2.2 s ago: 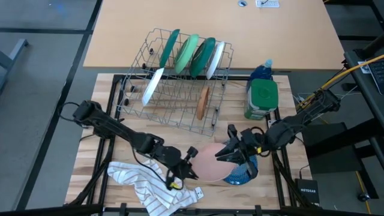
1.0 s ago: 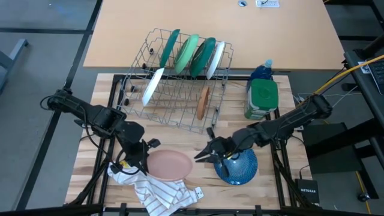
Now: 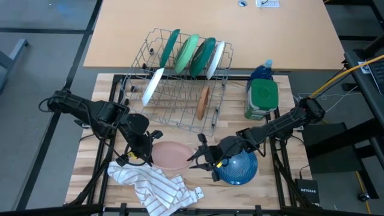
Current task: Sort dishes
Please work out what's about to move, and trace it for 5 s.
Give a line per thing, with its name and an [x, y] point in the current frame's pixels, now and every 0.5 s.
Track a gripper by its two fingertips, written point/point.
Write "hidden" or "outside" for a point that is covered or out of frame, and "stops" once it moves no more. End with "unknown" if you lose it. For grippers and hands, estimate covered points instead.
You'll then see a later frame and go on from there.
pale pink plate: [172, 155] [175, 157] [177, 149] [178, 135] [178, 113] [183, 104] [187, 95] [189, 93] [189, 93] [187, 98] [188, 97]
robot's left gripper: [152, 164]/[152, 164] [153, 163]/[153, 164] [165, 153]/[161, 157] [167, 131]/[164, 137] [150, 123]/[148, 130] [147, 120]/[145, 127] stops
robot's right gripper: [190, 169]/[188, 163] [189, 169]/[189, 169] [188, 167]/[188, 167] [185, 156]/[185, 156] [180, 124]/[180, 124] [181, 95]/[181, 94] [185, 91]/[185, 91] [187, 91]/[187, 91] [186, 90]/[186, 90] [183, 95]/[183, 95] [185, 93]/[185, 93]

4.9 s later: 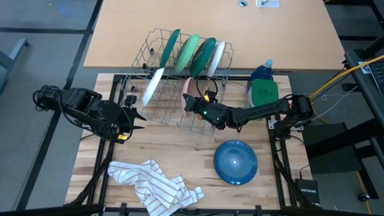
robot's left gripper: [146, 120]/[144, 127] [145, 120]/[143, 127] [145, 120]/[143, 127] [145, 120]/[143, 127] [145, 120]/[143, 127] [144, 120]/[143, 127] [144, 120]/[143, 127] [144, 120]/[143, 127] [144, 120]/[143, 127] [152, 125]/[150, 131] [172, 142]/[170, 148]
robot's right gripper: [184, 93]/[184, 93] [185, 93]/[185, 93] [187, 95]/[188, 95] [187, 101]/[187, 101] [186, 103]/[186, 103] [183, 106]/[184, 106] [182, 109]/[185, 108] [184, 112]/[188, 112] [187, 114]/[190, 113] [192, 134]/[194, 131] [211, 161]/[213, 157]

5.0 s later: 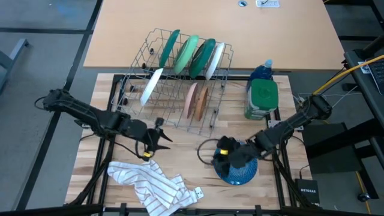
blue patterned plate with white underside: [235, 162] [235, 162] [235, 162] [233, 162] [228, 164] [227, 165] [225, 164] [226, 167] [227, 167] [227, 159] [225, 146]
magenta plate: hidden hidden hidden hidden [233, 167] [231, 169] [230, 170] [227, 173] [224, 176] stops
robot's left gripper: [172, 142]/[170, 148] [186, 154]/[184, 159] [195, 159]/[194, 164] [199, 162]/[200, 165] [208, 162]/[209, 164] [210, 158]/[211, 161] [209, 157]/[210, 158] [213, 158]/[213, 158] [216, 156]/[216, 156] [217, 152]/[217, 152] [209, 139]/[209, 139]
robot's right gripper: [211, 161]/[213, 157] [213, 171]/[216, 168] [233, 175]/[236, 172] [234, 169]/[238, 166] [228, 171]/[232, 168] [223, 172]/[227, 169] [219, 172]/[222, 169] [215, 175]/[218, 171] [212, 174]/[215, 170] [218, 174]/[221, 169] [225, 167]/[228, 161]

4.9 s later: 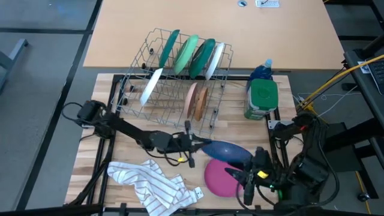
blue patterned plate with white underside: [227, 152] [215, 127] [203, 103] [199, 97] [194, 91] [190, 85] [186, 89] [185, 90] stops
robot's left gripper: [211, 142]/[211, 142] [197, 123]/[197, 123] [188, 111]/[188, 111] [180, 101]/[180, 101] [181, 101]/[181, 101] [181, 101]/[181, 101] [185, 104]/[185, 104] [185, 104]/[185, 104] [184, 104]/[185, 104] [182, 102]/[185, 104] [179, 104]/[183, 108]
robot's right gripper: [225, 168]/[227, 162] [226, 160]/[228, 154] [211, 146]/[215, 143] [207, 117]/[211, 116] [205, 99]/[208, 100] [199, 87]/[202, 89] [195, 85]/[199, 86] [195, 85]/[198, 87] [194, 85]/[195, 86] [192, 86]/[193, 87] [192, 83]/[194, 84]

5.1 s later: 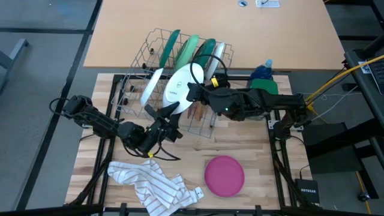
blue patterned plate with white underside: [183, 89] [184, 87] [186, 85] [179, 86] [171, 88] [169, 87] [165, 89] [163, 86] [165, 88] [163, 91] [162, 93]
robot's left gripper: [179, 104]/[182, 107] [179, 104]/[182, 108] [170, 103]/[177, 110] [142, 83]/[151, 93] [125, 72]/[133, 83] [133, 108]/[132, 120] [128, 114]/[126, 124] [127, 117]/[125, 127] [129, 121]/[127, 130] stops
robot's right gripper: [191, 82]/[193, 82] [190, 80]/[192, 80] [192, 78]/[192, 78] [184, 84]/[184, 84] [172, 83]/[173, 83] [172, 81]/[172, 82] [167, 82]/[167, 82] [166, 79]/[167, 80] [167, 81]/[168, 82] [165, 85]/[166, 85] [163, 85]/[164, 86]

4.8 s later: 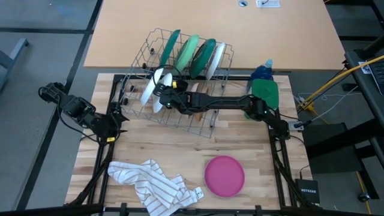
robot's left gripper: [129, 121]/[127, 130] [129, 121]/[127, 130] [129, 121]/[127, 130] [129, 121]/[127, 130] [129, 121]/[127, 130] [129, 121]/[127, 130] [129, 121]/[128, 131] [144, 129]/[142, 139] [152, 137]/[150, 147] [157, 142]/[155, 151] [158, 142]/[156, 151]
robot's right gripper: [164, 85]/[165, 86] [162, 85]/[164, 85] [162, 83]/[163, 83] [161, 79]/[165, 81] [160, 76]/[165, 78] [167, 74]/[171, 76] [170, 85]/[174, 82] [195, 146]/[198, 141] [218, 172]/[220, 166] [233, 166]/[235, 161] [230, 169]/[232, 164]

